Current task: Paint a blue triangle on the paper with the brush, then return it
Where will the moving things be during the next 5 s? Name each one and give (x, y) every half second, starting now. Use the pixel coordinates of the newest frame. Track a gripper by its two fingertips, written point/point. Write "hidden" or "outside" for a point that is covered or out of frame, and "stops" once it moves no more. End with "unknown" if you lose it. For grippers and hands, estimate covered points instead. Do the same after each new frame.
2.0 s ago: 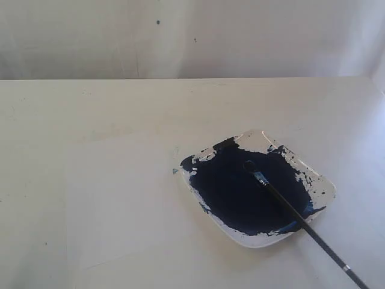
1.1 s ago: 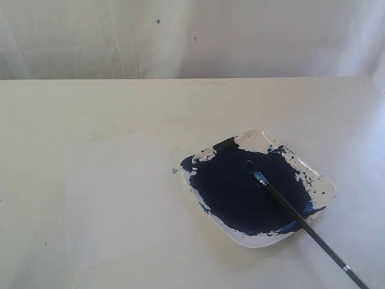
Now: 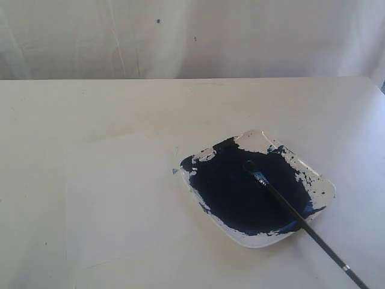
black paintbrush: (309, 230) (309, 230) (309, 230) (310, 228) (316, 216) (321, 203) (323, 189) (323, 180) (321, 170) (320, 162) (320, 162)
robot's right gripper: outside (365, 197)/(365, 197) (329, 266)/(329, 266) (319, 275)/(319, 275) (347, 255)/(347, 255) (346, 231)/(346, 231) (343, 202)/(343, 202) (341, 190)/(341, 190) (345, 175)/(345, 175) (341, 157)/(341, 157) (346, 140)/(346, 140)

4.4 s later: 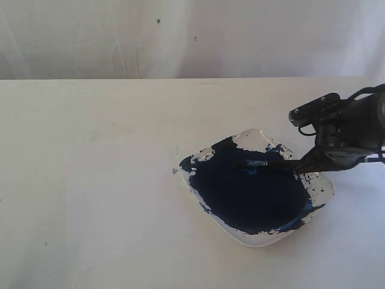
robot's right gripper: (340, 159)/(340, 159) (357, 145)/(357, 145) (338, 155)/(338, 155) (345, 148)/(348, 150) (326, 142)/(350, 172) (330, 149)/(349, 180) (322, 142)/(338, 171) (326, 148)/(340, 174) (331, 152)/(338, 169) (331, 154)/(337, 169) (332, 156)/(336, 166)

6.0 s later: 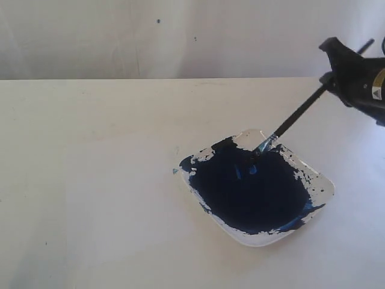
black paintbrush: (307, 104) (284, 64) (288, 79) (279, 82) (272, 84) (267, 82) (265, 78) (265, 78) (266, 82) (266, 88) (270, 93)
robot's left gripper: outside outside outside outside outside outside outside outside outside outside (74, 199)/(75, 200)
robot's right gripper: (326, 84)/(330, 89) (292, 27)/(297, 30) (287, 46)/(293, 45) (283, 61)/(289, 61) (261, 67)/(266, 65) (259, 58)/(264, 55) (258, 56)/(263, 53) (258, 56)/(263, 53) (259, 59)/(264, 56) (260, 63)/(265, 61) (263, 73)/(268, 71)

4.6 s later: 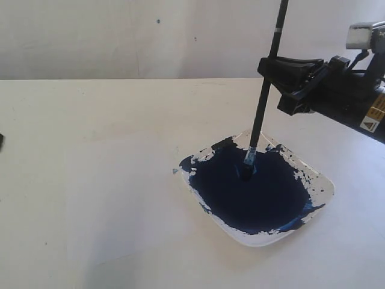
black paintbrush: (265, 89) (271, 94) (270, 101) (270, 100) (270, 99) (270, 98) (270, 98) (271, 92) (268, 90) (264, 90) (250, 87)
robot's left gripper: outside (75, 200)/(76, 201) (78, 200)/(79, 200) (78, 199)/(80, 199) (78, 199)/(80, 199) (78, 199)/(80, 199) (78, 200)/(80, 201) (78, 202)/(80, 202) (76, 204)/(77, 204) (71, 211)/(72, 211) (83, 199)/(85, 199)
robot's right gripper: (260, 63)/(265, 62) (263, 73)/(269, 71) (263, 81)/(268, 79) (263, 81)/(268, 79) (262, 79)/(268, 77) (262, 79)/(268, 77) (262, 79)/(268, 77) (262, 76)/(268, 73) (262, 74)/(267, 72) (253, 77)/(258, 74) (244, 87)/(249, 83)

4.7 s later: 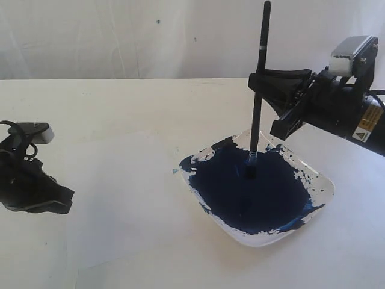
black paintbrush: (259, 95) (243, 81) (201, 77) (154, 73) (128, 79) (118, 89) (113, 96) (117, 97) (122, 98) (148, 86) (138, 74)
robot's left gripper: (67, 209)/(69, 209) (83, 208)/(84, 208) (82, 210)/(84, 210) stops
robot's right gripper: (250, 79)/(254, 75) (240, 78)/(245, 74) (181, 30)/(187, 26) (141, 48)/(147, 46) (116, 62)/(121, 60) (113, 69)/(118, 67) (94, 77)/(99, 75) (96, 86)/(101, 84) (113, 79)/(119, 77) (147, 67)/(152, 65) (138, 48)/(143, 45)

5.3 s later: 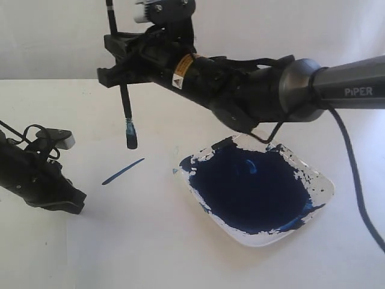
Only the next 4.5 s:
black paintbrush: (120, 66) (126, 75) (119, 89) (115, 101) (114, 107) (122, 108) (133, 107) (131, 105) (120, 101) (108, 97)
robot's right gripper: (107, 40)/(114, 38) (126, 49)/(134, 50) (113, 66)/(121, 66) (109, 83)/(116, 82) (109, 86)/(116, 85) (109, 88)/(116, 87) (121, 88)/(128, 86) (135, 91)/(142, 89) (137, 83)/(144, 81) (107, 64)/(116, 63)

